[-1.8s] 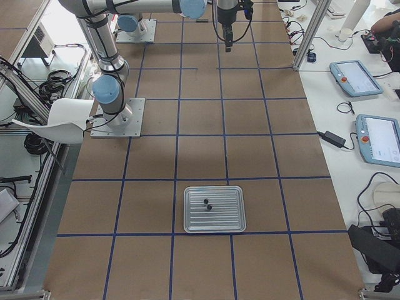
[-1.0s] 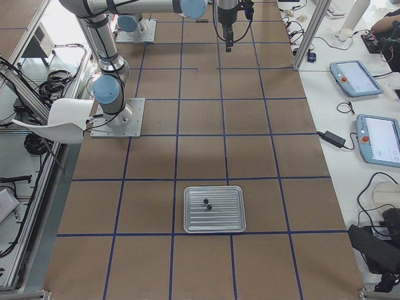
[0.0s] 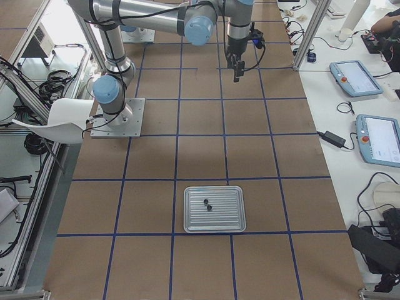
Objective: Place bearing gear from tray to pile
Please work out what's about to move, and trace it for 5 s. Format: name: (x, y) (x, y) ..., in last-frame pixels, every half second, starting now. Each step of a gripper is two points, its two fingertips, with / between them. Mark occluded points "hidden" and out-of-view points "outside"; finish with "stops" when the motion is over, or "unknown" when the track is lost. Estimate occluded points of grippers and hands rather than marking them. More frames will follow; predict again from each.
robot's right gripper: (230, 68)/(236, 81) (231, 114)/(243, 128) (224, 167)/(240, 181) (212, 192)/(231, 200) (206, 204)/(225, 205) (203, 208)/(220, 208) (208, 209)/(215, 209) (216, 205)/(221, 205) (237, 162)/(242, 164) (248, 108)/(251, 111) (243, 76)/(245, 79)

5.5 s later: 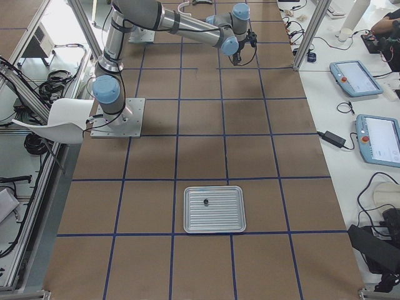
small black bearing gear: hidden hidden hidden hidden hidden hidden hidden (223, 70) (225, 63) (226, 56) (227, 52)
robot's left gripper: outside outside outside outside (221, 16)/(225, 23) (224, 47)/(226, 55) (221, 61)/(224, 69) (221, 64)/(223, 72) (222, 67)/(223, 70) (225, 64)/(225, 66) (228, 40)/(228, 42)
robot's right gripper: (233, 63)/(234, 66) (222, 67)/(223, 69) (221, 64)/(222, 70) (231, 59)/(231, 70) (235, 80)/(236, 93) (228, 124)/(226, 141) (216, 157)/(217, 176) (207, 182)/(215, 201) (203, 193)/(214, 209) (204, 197)/(211, 208) (205, 200)/(208, 205)

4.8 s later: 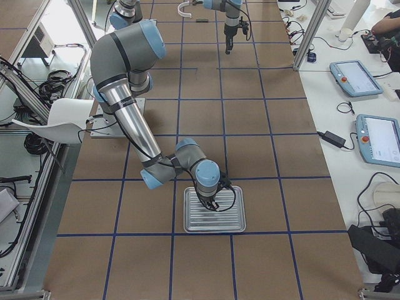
robot's left gripper: (227, 52)/(228, 55) (225, 23)/(226, 25) (212, 11)/(213, 13) (202, 12)/(202, 14) (199, 13)/(199, 15) (200, 8)/(200, 12) outside/(206, 5) (217, 6)/(216, 12) (222, 27)/(223, 34) (223, 46)/(225, 54) (221, 59)/(223, 68)
robot's right gripper: (205, 200)/(209, 205) (208, 196)/(211, 200) (225, 156)/(228, 160) (235, 107)/(237, 111) (231, 73)/(232, 76) (222, 61)/(223, 64) (225, 59)/(225, 66) (236, 48)/(236, 59) (231, 44)/(230, 56) (224, 38)/(224, 51) (220, 41)/(220, 54)

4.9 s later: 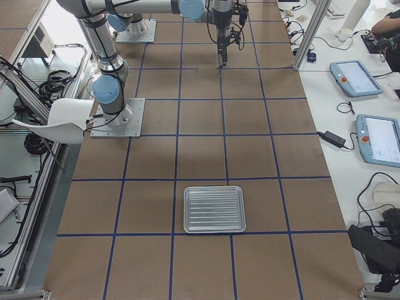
robot's left gripper: (222, 58)/(224, 66) (219, 61)/(220, 70) (220, 64)/(221, 70) (220, 66)/(221, 69) (222, 57)/(223, 60) (220, 30)/(220, 32) (210, 16)/(210, 17) (204, 8)/(203, 9) (202, 9)/(201, 11) (199, 11)/(199, 13) (199, 10)/(199, 13)

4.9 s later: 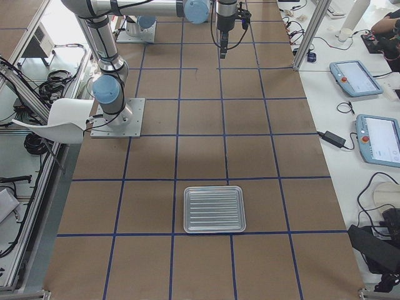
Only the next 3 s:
robot's left gripper: (199, 11)/(199, 14) (206, 2)/(206, 8) outside outside outside outside outside

